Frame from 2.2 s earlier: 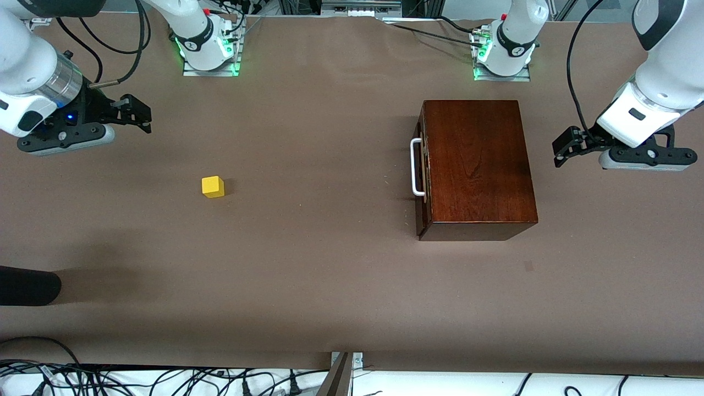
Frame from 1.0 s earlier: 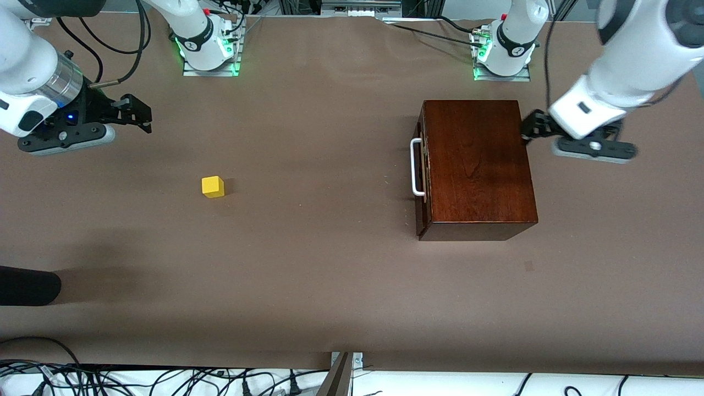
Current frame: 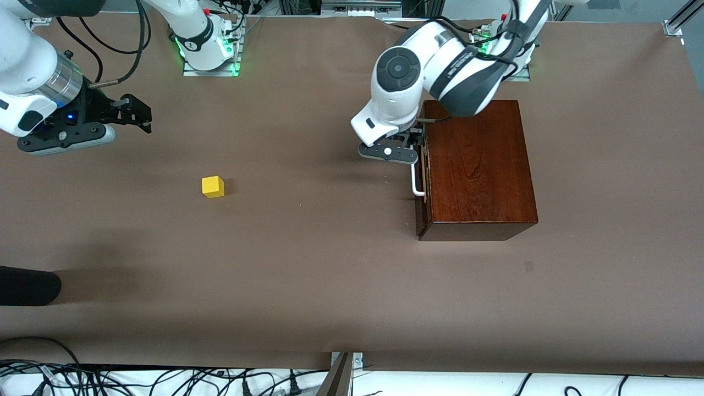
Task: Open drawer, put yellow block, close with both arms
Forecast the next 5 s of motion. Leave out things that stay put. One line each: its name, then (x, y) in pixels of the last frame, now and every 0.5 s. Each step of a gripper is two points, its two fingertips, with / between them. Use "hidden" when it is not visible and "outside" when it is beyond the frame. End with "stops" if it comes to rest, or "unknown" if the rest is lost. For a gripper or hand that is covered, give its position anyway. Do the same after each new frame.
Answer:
wooden drawer with white handle: (468, 168) (468, 168) (468, 168) (467, 168) (465, 168) (453, 168) (436, 168) (427, 168) stops
robot's left gripper: (375, 137)/(408, 142) (386, 151)/(418, 154) (389, 158)/(420, 160) (385, 163)/(416, 164) (384, 164)/(413, 165) (366, 161)/(396, 163) (356, 163)/(386, 164) (342, 160)/(372, 162) (357, 156)/(389, 154) (436, 159)/(476, 155) (541, 173)/(586, 174)
robot's right gripper: (104, 139)/(148, 131) (104, 139)/(148, 131) (104, 139)/(148, 131) (105, 139)/(149, 130) (106, 139)/(150, 130) (106, 139)/(150, 130) (111, 138)/(154, 129) (112, 142)/(156, 132) (122, 158)/(165, 149) (147, 181)/(185, 172) (169, 199)/(202, 192)

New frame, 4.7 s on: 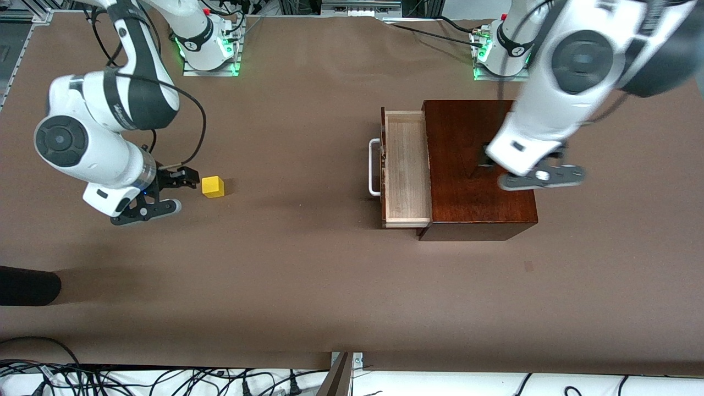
yellow block: (213, 187) (213, 187) (213, 187) (213, 187) (213, 187) (210, 187) (208, 187) hidden (391, 130) (401, 131) (406, 142)
robot's left gripper: (492, 164)/(536, 160) (559, 182)/(604, 183) (578, 162)/(622, 164) (573, 159)/(617, 161) stops
robot's right gripper: (156, 194)/(192, 186) (178, 198)/(209, 192) (188, 191)/(217, 186) (192, 189)/(220, 184) (202, 187)/(223, 184) (204, 190)/(221, 188) (197, 188)/(216, 182) (282, 170)/(299, 158) (373, 141)/(382, 126) (399, 136)/(402, 121) (405, 152)/(406, 137)

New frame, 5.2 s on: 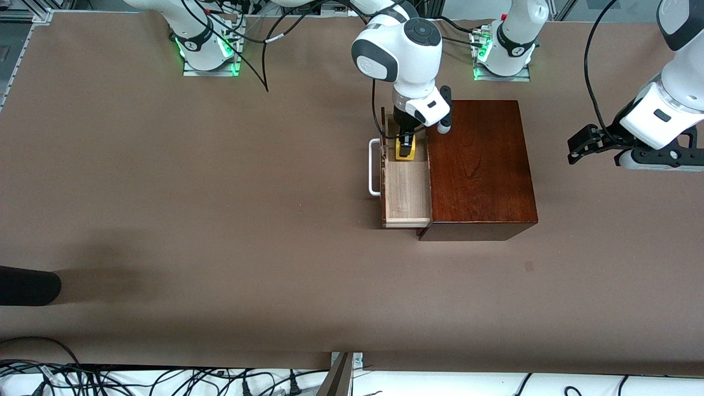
robot's left gripper: (572, 159)/(615, 161) (571, 159)/(615, 161) (571, 159)/(615, 161) (571, 159)/(615, 161) (571, 159)/(615, 161) (571, 159)/(615, 161) (571, 159)/(614, 161) (560, 155)/(603, 158) (495, 133)/(537, 146) (415, 122)/(450, 144) (343, 119)/(369, 145)
robot's right gripper: (403, 155)/(404, 140) (400, 157)/(400, 142) (398, 161)/(397, 146) (397, 162)/(395, 147) (397, 162)/(395, 147) (399, 167)/(396, 142) (382, 169)/(389, 138) (263, 196)/(292, 162) (158, 203)/(199, 175) (101, 151)/(142, 130) (86, 130)/(130, 115)

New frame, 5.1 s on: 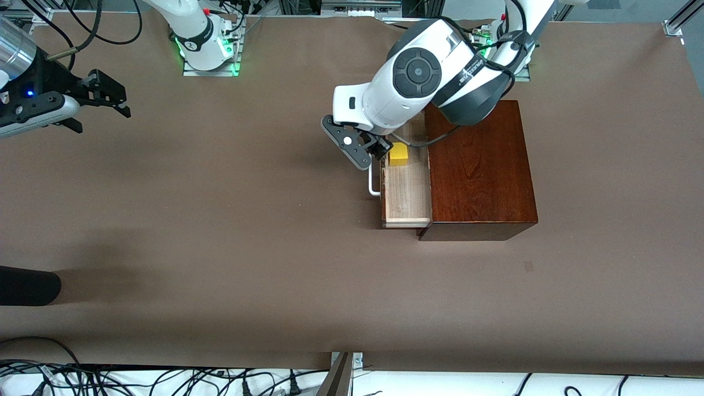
wooden drawer with white handle: (426, 168) (426, 168) (426, 168) (429, 168) (436, 168) (443, 168) (459, 168) (468, 168) stops
robot's left gripper: (343, 121)/(368, 149) (347, 127)/(358, 159) (362, 143)/(360, 174) (360, 148)/(356, 177) (369, 147)/(365, 176) (382, 148)/(378, 177) (408, 158)/(403, 188) (405, 155)/(400, 186) (420, 144)/(426, 178) (507, 143)/(531, 178) (565, 132)/(612, 152)
robot's right gripper: (84, 130)/(128, 116) (63, 129)/(111, 117) (74, 133)/(121, 122) (79, 136)/(123, 126) (81, 137)/(126, 126) (77, 137)/(122, 125) stops

